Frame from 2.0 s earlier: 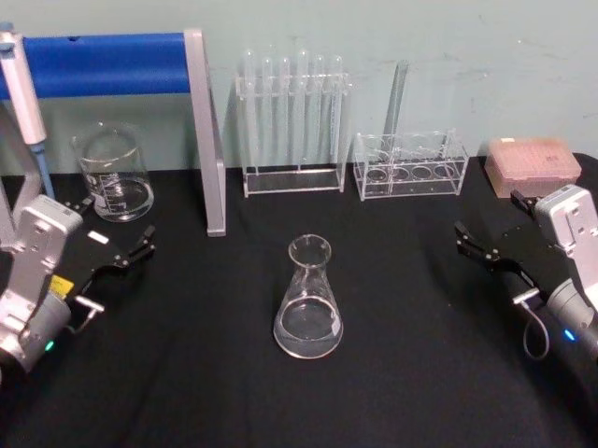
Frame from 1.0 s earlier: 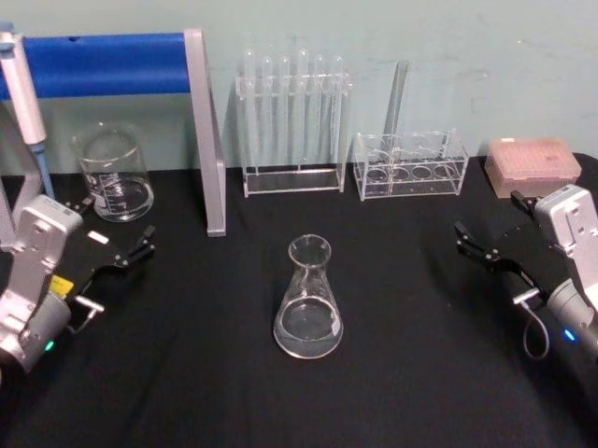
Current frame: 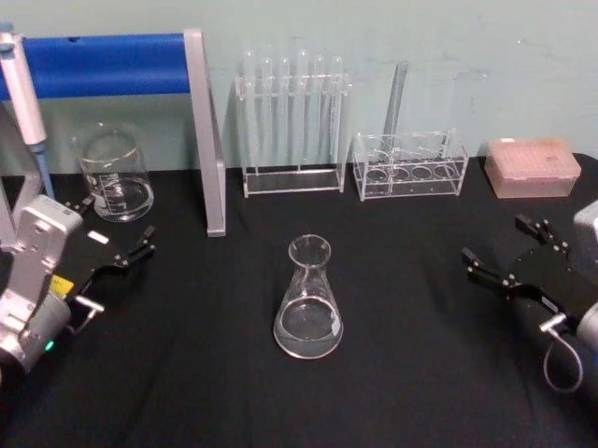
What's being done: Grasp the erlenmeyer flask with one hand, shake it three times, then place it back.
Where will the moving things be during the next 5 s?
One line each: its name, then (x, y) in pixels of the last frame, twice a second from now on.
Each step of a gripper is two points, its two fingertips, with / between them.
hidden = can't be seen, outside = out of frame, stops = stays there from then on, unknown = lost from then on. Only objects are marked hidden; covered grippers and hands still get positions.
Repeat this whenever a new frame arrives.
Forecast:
robot's right gripper: (472, 253)/(524, 221) (450, 286)/(496, 248) (395, 314)/(431, 268) (352, 320)/(384, 271) (321, 296)/(351, 252) (296, 292)/(324, 248) (292, 291)/(321, 246) (290, 291)/(320, 246) (290, 291)/(320, 246) (292, 286)/(316, 249) (298, 277)/(311, 257)

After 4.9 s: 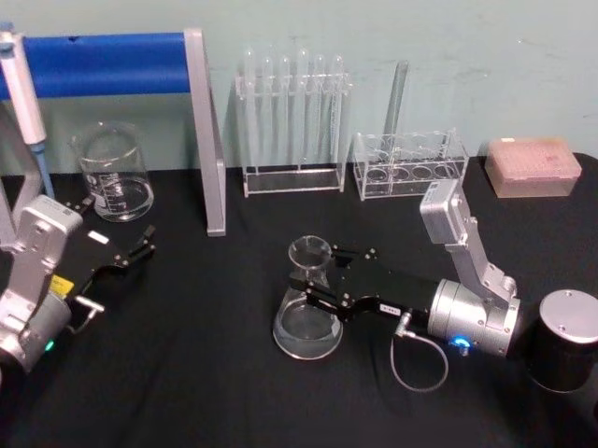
glass erlenmeyer flask: (308, 303) (307, 304) (327, 270) (369, 239) (410, 209) (313, 238) (312, 232) (422, 201) (458, 193) (379, 206) (309, 226)
robot's right gripper: (298, 277)/(311, 257) (298, 278)/(311, 257) (320, 240)/(337, 223) (398, 175)/(423, 166) (412, 173)/(438, 166) (304, 205)/(327, 189) (298, 201)/(322, 186) (421, 161)/(448, 154) (470, 158)/(499, 152) (376, 169)/(401, 158) (289, 200)/(311, 183)

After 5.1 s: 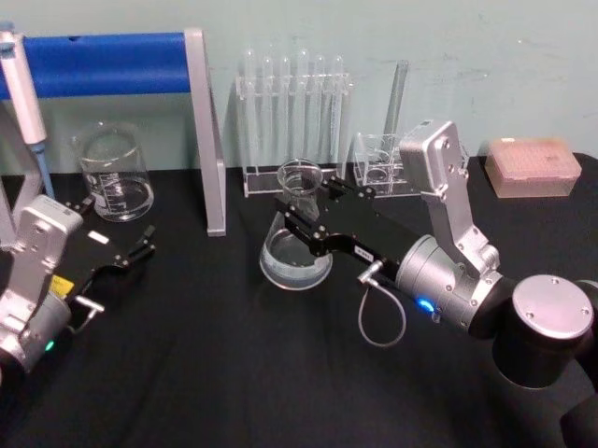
glass erlenmeyer flask: (297, 231) (379, 204) (409, 200) (426, 202) (413, 198) (400, 195) (386, 198) (370, 211) (354, 224) (344, 234) (339, 252)
robot's right gripper: (286, 200)/(308, 183) (360, 170)/(385, 158) (464, 163)/(492, 157) (425, 168)/(451, 159) (318, 190)/(340, 174) (325, 178)/(348, 164) (427, 157)/(453, 148) (437, 164)/(464, 156) (353, 190)/(377, 176) (335, 201)/(358, 185) (327, 220)/(347, 202)

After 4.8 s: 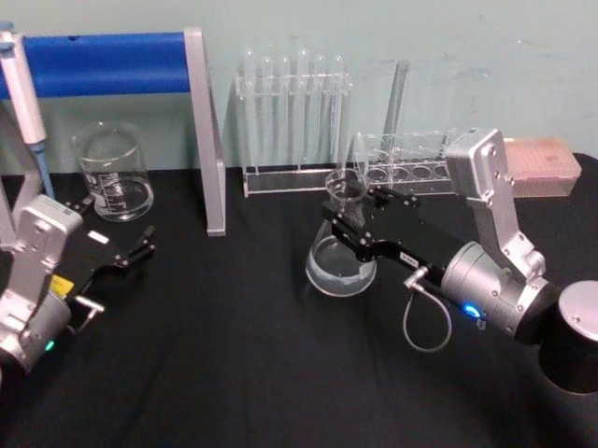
glass erlenmeyer flask: (342, 239) (335, 272) (335, 288) (334, 293) (333, 296) stops
robot's right gripper: (333, 207)/(355, 191) (323, 241)/(341, 222) (324, 261)/(340, 241) (324, 266)/(339, 246) (323, 268)/(338, 249) (322, 269)/(336, 250) (320, 271)/(335, 252) (320, 272)/(335, 253) (319, 276)/(337, 253) (313, 285)/(345, 244) (313, 285)/(345, 243)

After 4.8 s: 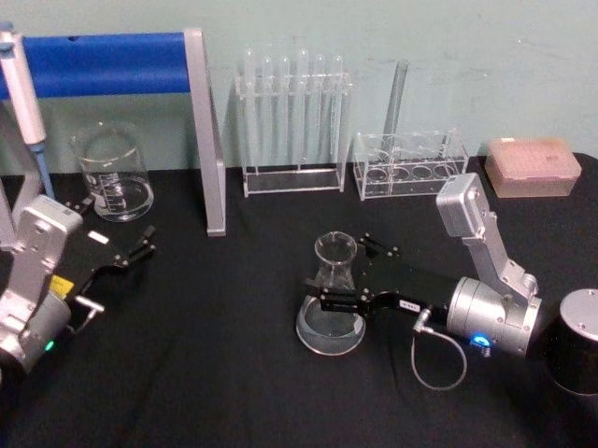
robot's right gripper: (313, 285)/(345, 243) (321, 288)/(353, 245) (367, 304)/(402, 258) (431, 264)/(476, 235) (431, 222)/(480, 202) (423, 222)/(471, 204) stops

